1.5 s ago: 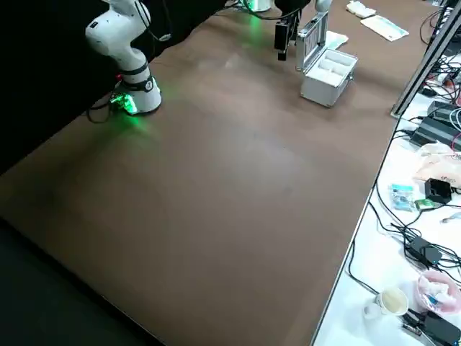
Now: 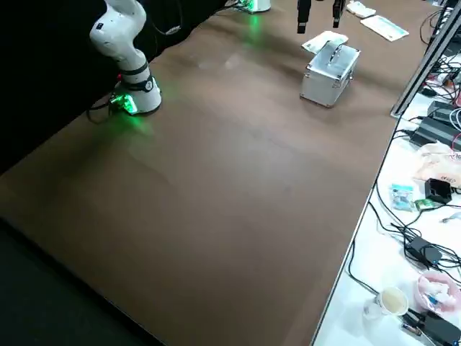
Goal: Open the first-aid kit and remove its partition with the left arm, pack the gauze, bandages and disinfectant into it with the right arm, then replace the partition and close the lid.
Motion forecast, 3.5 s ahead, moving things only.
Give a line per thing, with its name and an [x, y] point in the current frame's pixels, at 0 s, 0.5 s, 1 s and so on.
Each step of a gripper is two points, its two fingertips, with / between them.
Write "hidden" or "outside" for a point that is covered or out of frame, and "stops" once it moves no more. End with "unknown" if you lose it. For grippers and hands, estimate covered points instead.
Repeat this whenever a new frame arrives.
robot's left gripper: [336, 26]/[336, 26] [339, 7]/[341, 5] outside outside outside outside outside outside
robot's right gripper: [300, 32]/[302, 16] [300, 33]/[302, 16] [301, 33]/[301, 18] [303, 30]/[303, 16] [303, 29]/[303, 15] [307, 19]/[305, 5] stops

